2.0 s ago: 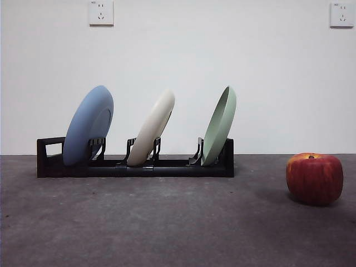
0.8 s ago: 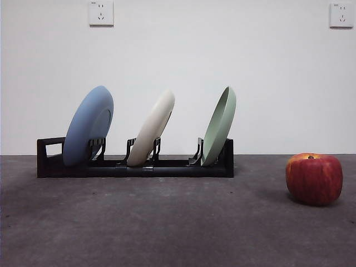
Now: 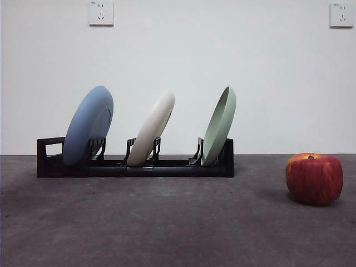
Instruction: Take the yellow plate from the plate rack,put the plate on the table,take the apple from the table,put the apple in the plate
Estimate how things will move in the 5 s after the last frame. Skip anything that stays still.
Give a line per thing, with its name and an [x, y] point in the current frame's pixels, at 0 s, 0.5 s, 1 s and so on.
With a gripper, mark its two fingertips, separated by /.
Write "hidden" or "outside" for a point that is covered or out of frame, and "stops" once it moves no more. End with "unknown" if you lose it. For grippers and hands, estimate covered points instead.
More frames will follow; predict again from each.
pale yellow plate: [151, 128] [151, 128] [151, 128] [151, 128] [152, 126] [157, 106] [150, 42] [138, 41] [151, 165] [156, 197] [156, 205]
left gripper: outside outside [147, 100]/[177, 93] [150, 106]/[175, 102] [161, 108]/[171, 107] [167, 82]/[172, 82] [160, 8]/[164, 8] [152, 28]/[154, 24] [156, 181]/[160, 175] [172, 227]/[177, 216] [178, 254]/[191, 217]

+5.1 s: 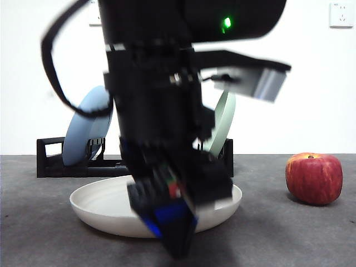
red apple: [314, 179] [314, 179] [314, 179] [314, 179] [310, 179] [243, 93] [173, 139] [169, 179] [171, 184] [168, 184] [166, 184]
right gripper: outside [284, 0]/[324, 13] [285, 97]/[333, 107] [287, 169]/[340, 173] [285, 182]/[335, 179] [221, 94]/[263, 97] [148, 141]/[198, 141] [142, 186]/[193, 177] [143, 193]/[196, 184] [137, 197]/[197, 194] [162, 133]/[218, 139]

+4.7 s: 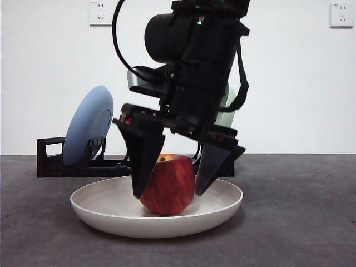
right gripper: [136, 198]/[198, 195] [178, 93]/[230, 104] [214, 0]/[258, 25] outside outside outside outside outside outside outside outside

